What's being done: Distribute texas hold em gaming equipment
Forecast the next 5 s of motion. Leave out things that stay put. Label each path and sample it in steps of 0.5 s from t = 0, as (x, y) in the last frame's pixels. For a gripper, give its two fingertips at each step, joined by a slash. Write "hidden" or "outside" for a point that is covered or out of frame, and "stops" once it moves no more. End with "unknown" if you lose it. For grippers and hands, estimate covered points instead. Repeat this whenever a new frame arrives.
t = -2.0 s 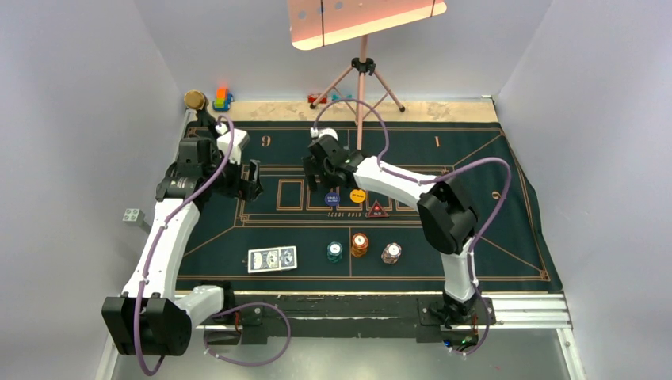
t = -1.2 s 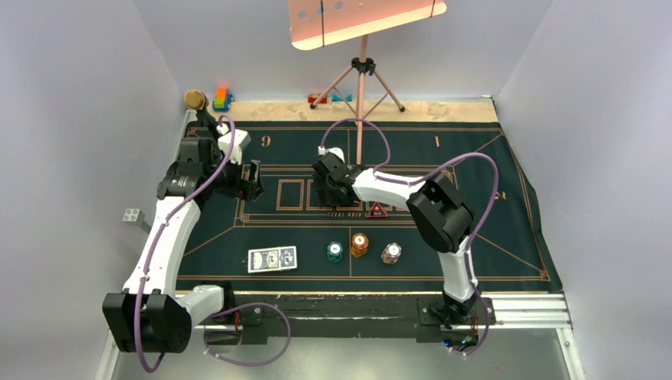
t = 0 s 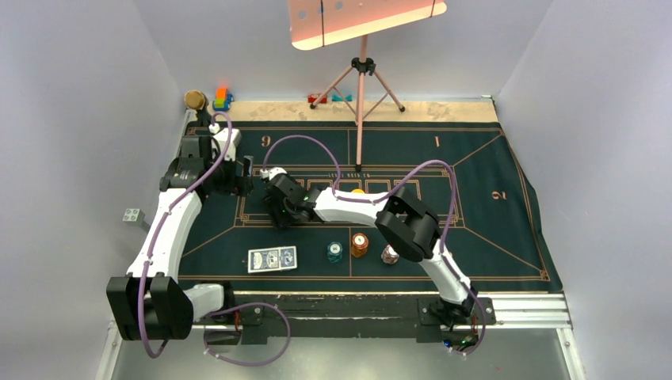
yellow round big blind button: (358, 195) hidden hidden hidden (359, 198) (366, 199) hidden hidden hidden (405, 162) (405, 162)
robot's right gripper: (274, 224)/(287, 217) (301, 204)/(324, 195) (341, 201)/(366, 194) (345, 199)/(367, 194) (354, 193)/(373, 191) (361, 196)/(384, 194) (359, 201)/(379, 198) (371, 199)/(383, 198) (390, 177)/(401, 178) (396, 165)/(416, 167) (364, 196)/(392, 193)

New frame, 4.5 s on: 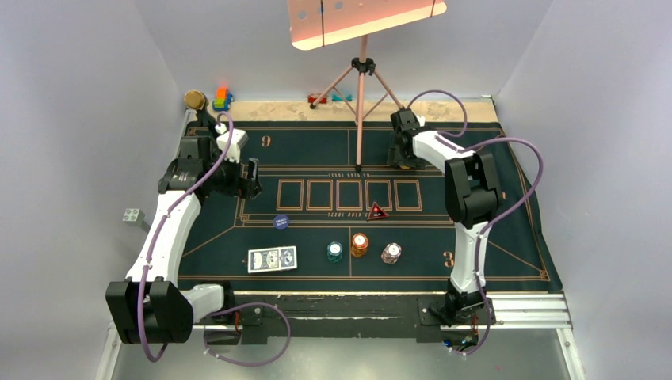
red and black triangular marker: (377, 211) (377, 211) (385, 213) (401, 217) (415, 220) (415, 220) (416, 222) (418, 226) (419, 226) hidden hidden
robot's right gripper: (397, 165)/(416, 167) (364, 195)/(392, 192) (366, 207)/(390, 205) (373, 212)/(390, 210) (409, 218)/(425, 219) (413, 217)/(432, 220) (406, 221)/(425, 224) (414, 223)/(435, 227) (343, 208)/(373, 196) (323, 246)/(342, 226) (326, 252)/(342, 233)

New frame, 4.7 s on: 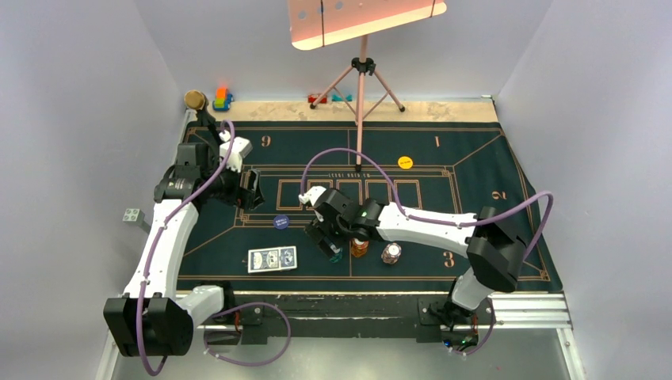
green poker chip stack: (334, 250) hidden hidden hidden hidden hidden hidden hidden hidden hidden (302, 212)
robot's right gripper: (323, 249)/(342, 228) (328, 253)/(342, 236) (327, 252)/(339, 238) (330, 252)/(338, 244) (327, 248)/(335, 239) (316, 241)/(324, 232) (304, 228)/(312, 220) (297, 212)/(305, 205) (289, 218)/(307, 203) (308, 221)/(330, 203) (321, 251)/(339, 229)

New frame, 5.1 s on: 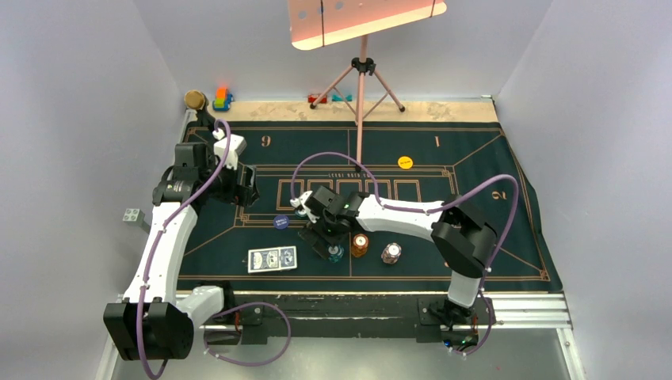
green poker chip stack: (334, 252) hidden hidden (334, 252) hidden hidden hidden hidden hidden hidden (400, 183)
robot's right gripper: (321, 254)/(339, 232) (328, 260)/(341, 241) (331, 258)/(340, 245) (330, 256)/(338, 245) (329, 259)/(340, 242) (331, 256)/(339, 245) (331, 258)/(340, 245) (332, 256)/(339, 246) (332, 251)/(339, 242) (366, 198)/(377, 193) (396, 183)/(407, 182)

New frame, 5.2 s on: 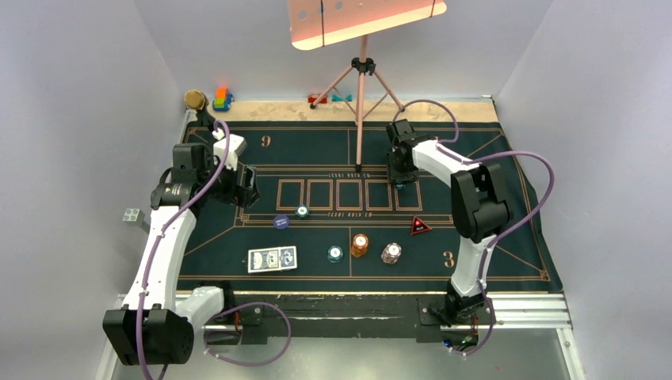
green poker chip stack: (335, 253) (335, 253) (335, 253) hidden hidden hidden hidden hidden hidden (439, 221) (439, 228)
robot's right gripper: (395, 183)/(406, 182) (387, 180)/(410, 179) (327, 203)/(351, 187) (321, 252)/(341, 231) (326, 260)/(342, 242) (328, 259)/(339, 247) (330, 257)/(337, 249) (329, 229)/(337, 221) (418, 200)/(429, 202) (438, 218)/(448, 223) (430, 221)/(452, 233)

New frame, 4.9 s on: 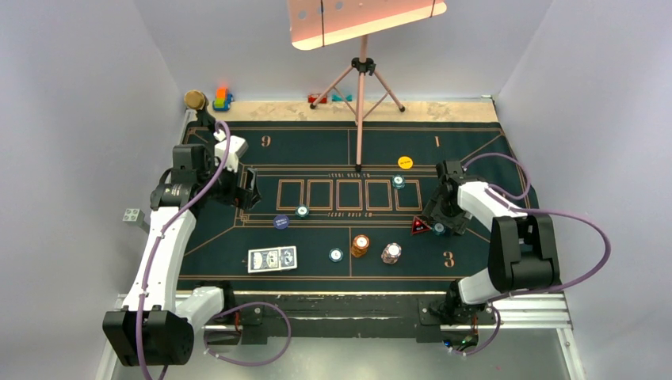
orange poker chip stack: (359, 242) (359, 242) (359, 242) (359, 242) (359, 242) hidden hidden (309, 225) (304, 228) stops
robot's right gripper: (430, 222)/(452, 233) (406, 196)/(435, 203) (347, 227)/(374, 215) (347, 246)/(367, 233) (354, 245)/(364, 238) (354, 241)/(365, 234) (327, 223)/(337, 217) (300, 229)/(309, 222) (298, 229)/(307, 223) (295, 231)/(309, 222) (297, 224)/(314, 212)

